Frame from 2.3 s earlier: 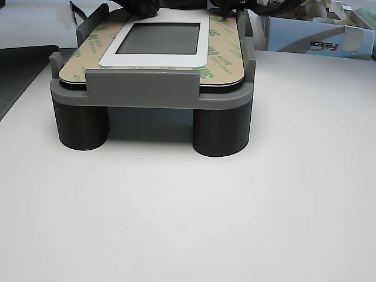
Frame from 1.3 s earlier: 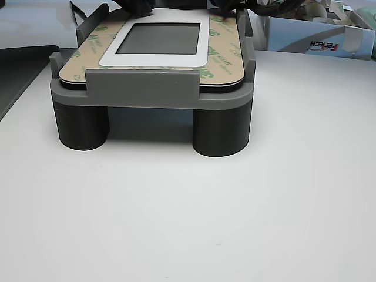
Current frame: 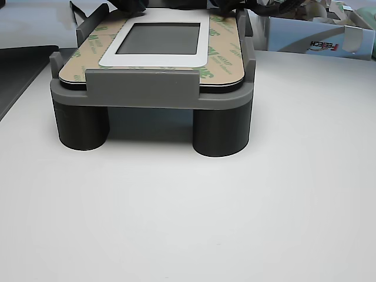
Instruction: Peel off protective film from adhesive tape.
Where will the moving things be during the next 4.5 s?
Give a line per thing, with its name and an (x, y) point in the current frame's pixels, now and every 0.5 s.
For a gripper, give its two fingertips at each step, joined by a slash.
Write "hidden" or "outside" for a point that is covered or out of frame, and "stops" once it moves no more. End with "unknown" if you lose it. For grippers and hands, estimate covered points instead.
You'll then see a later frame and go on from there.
left gripper: (126, 12)/(140, 12) (126, 13)/(140, 14) (126, 15)/(140, 16) (127, 16)/(141, 17) (129, 17)/(143, 18) (130, 19)/(145, 19) outside outside outside outside

